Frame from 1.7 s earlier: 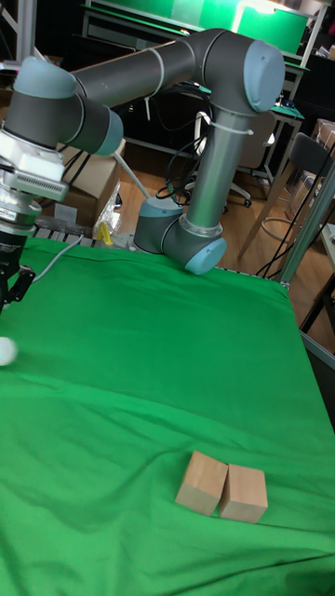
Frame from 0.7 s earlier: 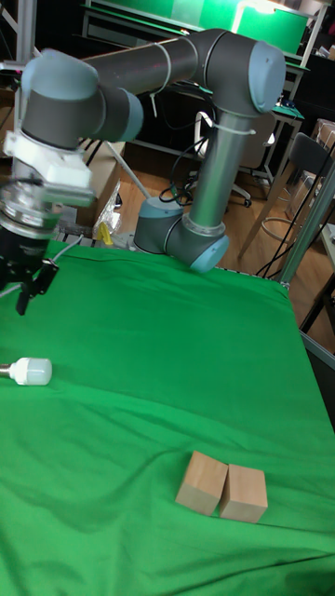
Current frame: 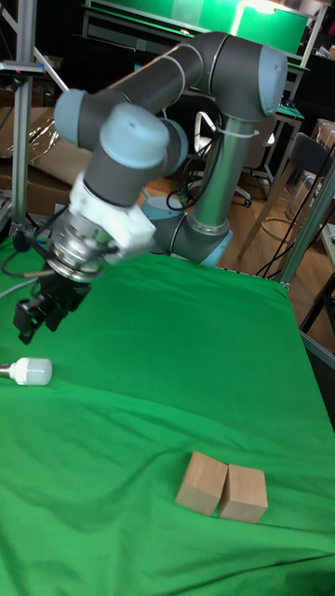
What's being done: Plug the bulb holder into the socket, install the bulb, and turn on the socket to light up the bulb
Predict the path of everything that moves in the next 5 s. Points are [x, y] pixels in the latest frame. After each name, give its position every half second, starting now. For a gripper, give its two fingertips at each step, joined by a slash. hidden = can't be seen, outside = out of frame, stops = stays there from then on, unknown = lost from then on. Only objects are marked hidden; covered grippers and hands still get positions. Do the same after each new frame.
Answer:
black two-finger gripper: [25, 343]/[51, 330] [22, 349]/[43, 332] [19, 355]/[35, 334] [34, 367]/[46, 342] [41, 374]/[51, 346] [40, 377]/[51, 348] [41, 379]/[52, 350] [41, 381]/[53, 352] [40, 379]/[52, 351] [38, 376]/[50, 348] [36, 373]/[49, 345]

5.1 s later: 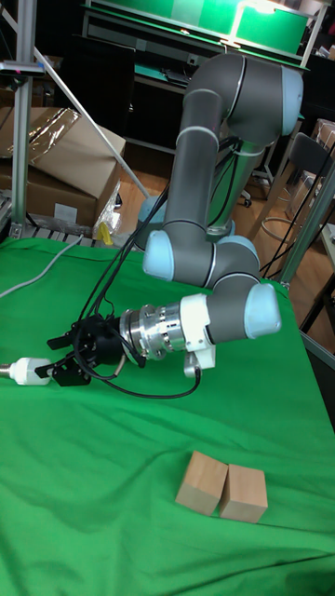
black two-finger gripper: [36, 373]/[49, 345] [26, 373]/[36, 344] [26, 375]/[35, 344] [37, 380]/[47, 345] [44, 382]/[54, 346] [44, 380]/[54, 347] [44, 378]/[54, 348] [44, 381]/[54, 351] [43, 384]/[53, 354] [41, 385]/[52, 356] [39, 386]/[50, 357]

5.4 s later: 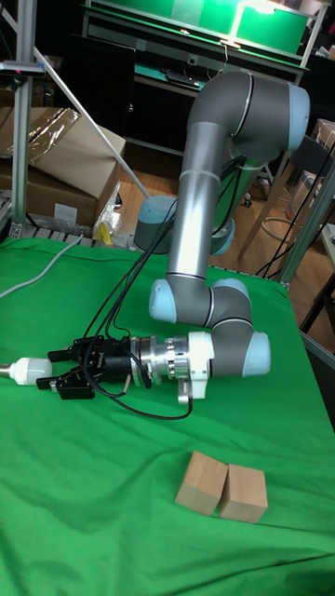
white light bulb: [27, 371] [27, 371] [26, 371] [27, 370] [35, 362] [41, 353] [44, 344] [44, 336] [34, 335] [24, 334] [30, 343]
black two-finger gripper: [37, 384]/[48, 357] [34, 383]/[45, 358] [32, 382]/[42, 360] [32, 380]/[41, 360] [39, 371]/[49, 351] [44, 360]/[53, 343] [44, 348]/[53, 337] [43, 337]/[51, 332] [30, 334]/[43, 331] [17, 331]/[36, 330] [22, 339]/[45, 339]

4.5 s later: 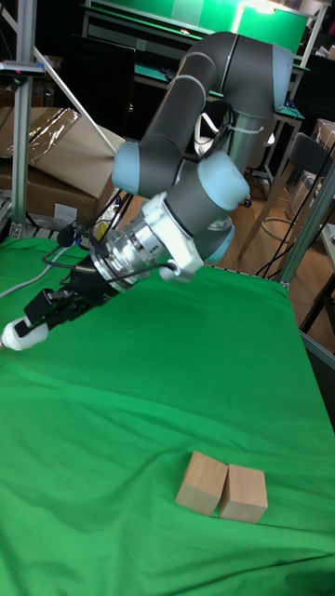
white light bulb: [24, 334] [30, 343] [33, 350] [21, 349] [19, 351] [27, 354] [35, 358] [38, 347] [40, 333] [37, 327] [35, 322]
black two-finger gripper: [17, 331]/[36, 330] [22, 339]/[45, 339] [23, 346]/[50, 346] [9, 346]/[37, 346] [7, 348]/[35, 348] [15, 351]/[44, 352] [23, 355]/[53, 355] [25, 345]/[56, 345] [27, 331]/[58, 331] [24, 326]/[56, 326] [21, 321]/[54, 321]

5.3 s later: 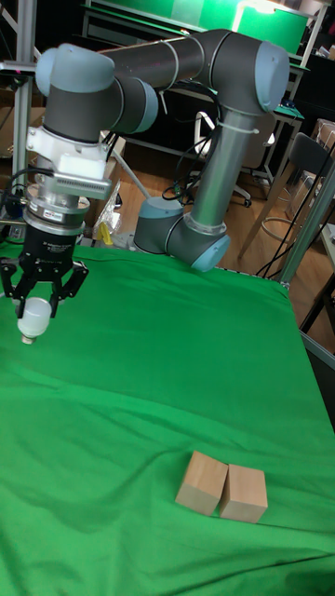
white light bulb: [33, 318] [31, 320] [25, 318] [16, 311] [7, 305] [3, 302] [2, 303] [1, 306] [1, 313] [2, 317] hidden
black two-finger gripper: [19, 318]/[52, 317] [16, 319]/[50, 319] [12, 316]/[43, 316] [7, 309]/[31, 308] [2, 302]/[19, 300] [0, 299]/[15, 296] outside outside outside outside outside

